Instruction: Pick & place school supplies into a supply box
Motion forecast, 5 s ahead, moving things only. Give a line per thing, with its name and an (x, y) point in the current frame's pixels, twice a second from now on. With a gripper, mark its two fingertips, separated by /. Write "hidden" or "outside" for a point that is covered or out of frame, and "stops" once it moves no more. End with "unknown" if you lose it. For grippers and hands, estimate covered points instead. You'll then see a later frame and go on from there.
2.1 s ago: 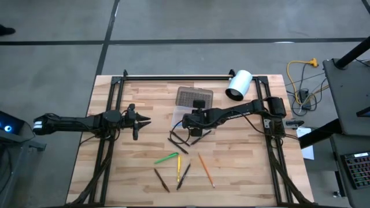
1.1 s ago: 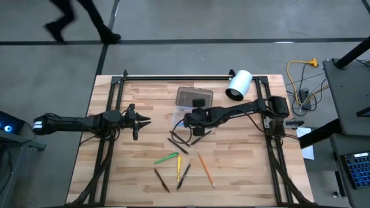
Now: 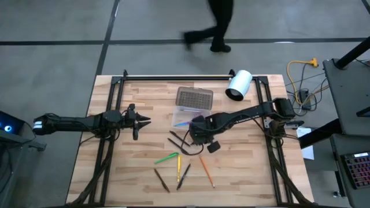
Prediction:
robot's right gripper: (201, 139)/(200, 137) (200, 141)/(199, 139) (199, 139)/(198, 137) (200, 139)/(199, 138) (200, 140)/(199, 138) (201, 139)/(200, 139) (200, 139)/(200, 138) (199, 140)/(199, 139) (198, 132)/(198, 131) (192, 127)/(192, 126) (191, 119)/(191, 118)

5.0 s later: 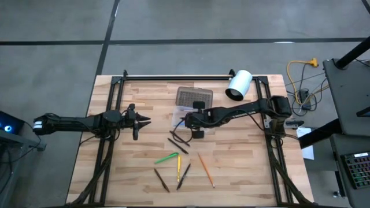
robot's right gripper: (191, 119)/(191, 118) (189, 115)/(189, 114) (191, 112)/(191, 111) (192, 112)/(192, 110) (191, 115)/(191, 113) (193, 121)/(192, 119) (196, 131)/(195, 129) (197, 140)/(196, 138) (200, 142)/(200, 140) (202, 143)/(202, 141) (201, 149)/(203, 147)

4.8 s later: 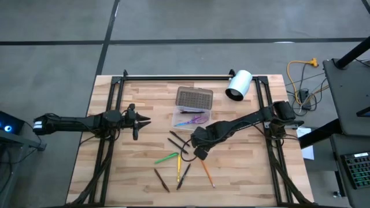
orange pencil: (206, 170) (206, 170) (206, 170) (206, 170) (207, 170) (209, 169) (211, 165) (209, 157) (203, 147) hidden hidden
robot's right gripper: (203, 146)/(204, 144) (200, 154)/(202, 152) (202, 158)/(204, 156) (200, 162)/(202, 160) (200, 163)/(202, 161) (201, 162)/(203, 161) (204, 161)/(205, 160) (202, 151)/(202, 150) (198, 143)/(198, 143) (193, 130)/(193, 130) (188, 121)/(188, 120)

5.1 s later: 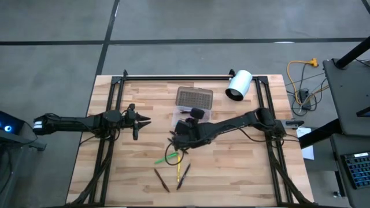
robot's right gripper: (186, 120)/(186, 119) (183, 116)/(183, 115) (183, 115)/(183, 114) (185, 114)/(185, 113) (185, 114)/(185, 114) (185, 116)/(185, 116) (185, 119)/(185, 115) (181, 119)/(182, 115) (178, 136)/(179, 132) (180, 140)/(181, 137) (182, 141)/(183, 139)

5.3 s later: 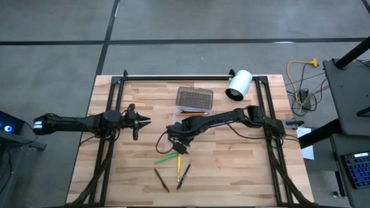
black pen: (180, 139) (180, 139) (180, 139) hidden hidden hidden hidden (176, 131) (179, 125) (183, 120) (187, 118)
robot's right gripper: (184, 141)/(185, 139) (184, 143)/(186, 141) (185, 144)/(186, 142) (186, 148)/(187, 146) (187, 147)/(187, 146) (189, 144)/(189, 144) (187, 138)/(187, 137) (187, 135)/(187, 134) (191, 128)/(191, 128) (193, 125)/(193, 125) (197, 122)/(197, 122)

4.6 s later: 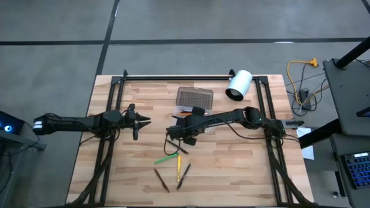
robot's right gripper: (194, 124)/(195, 124) (198, 121)/(198, 121) (200, 118)/(200, 118) (199, 118)/(199, 116) (199, 118)/(199, 116) (196, 118)/(197, 116) (189, 120)/(190, 118) (189, 124)/(189, 123) (188, 135)/(188, 133) (189, 146)/(189, 144) (191, 152)/(191, 150)

